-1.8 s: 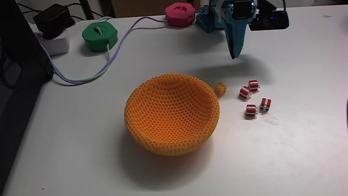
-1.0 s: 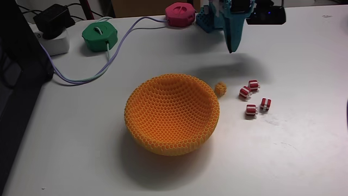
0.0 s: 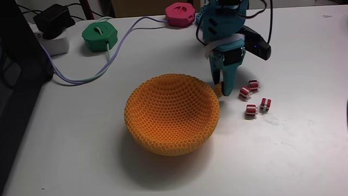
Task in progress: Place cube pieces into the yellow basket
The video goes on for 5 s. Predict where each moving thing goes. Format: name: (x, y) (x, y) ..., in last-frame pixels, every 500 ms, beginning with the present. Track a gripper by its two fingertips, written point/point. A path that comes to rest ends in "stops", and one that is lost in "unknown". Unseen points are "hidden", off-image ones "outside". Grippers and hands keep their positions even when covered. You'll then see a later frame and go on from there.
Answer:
yellow cube piece: (220, 89) (219, 85) (198, 75) (179, 113) (177, 122) (179, 121) (181, 120) (181, 120) (181, 120) (176, 121) (175, 121)
red gift-box cube: (245, 93) (245, 93) (245, 93) (245, 93) (245, 93) (245, 93) (245, 93) (240, 89) (214, 65) (190, 113) (175, 128)
teal gripper: (216, 84)/(226, 96) (216, 84)/(223, 93) (196, 77)/(202, 86) (188, 85)/(194, 96) (203, 86)/(212, 98) (222, 85)/(235, 96) (238, 85)/(254, 96) (236, 87)/(245, 95) (213, 66)/(220, 73) (186, 85)/(193, 95) (218, 78)/(231, 87)

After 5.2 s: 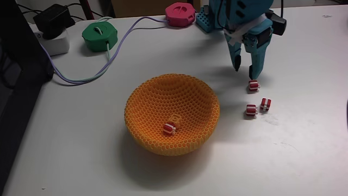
red gift-box cube: (253, 85) (253, 85) (252, 85) (244, 82) (219, 76) (176, 112) (165, 122) stops
red gift-box cube: (251, 110) (251, 110) (251, 110) (251, 110) (251, 110) (251, 110) (251, 110) (251, 110) (250, 105) (249, 99) (184, 86)
teal gripper: (237, 71)/(253, 80) (243, 75)/(260, 83) (243, 82)/(260, 90) (239, 82)/(249, 87) (222, 70)/(232, 76) (211, 75)/(227, 83) (236, 90)/(252, 101) (244, 102)/(256, 114) (243, 103)/(253, 113) (246, 100)/(254, 106) (182, 87)/(186, 95)

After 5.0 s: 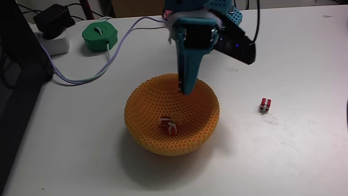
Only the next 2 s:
red gift-box cube: (184, 86) (182, 126) stops
teal gripper: (182, 87)/(186, 95) (197, 75)/(207, 86) (244, 77)/(259, 89) (250, 85)/(266, 97) (255, 93)/(272, 104)

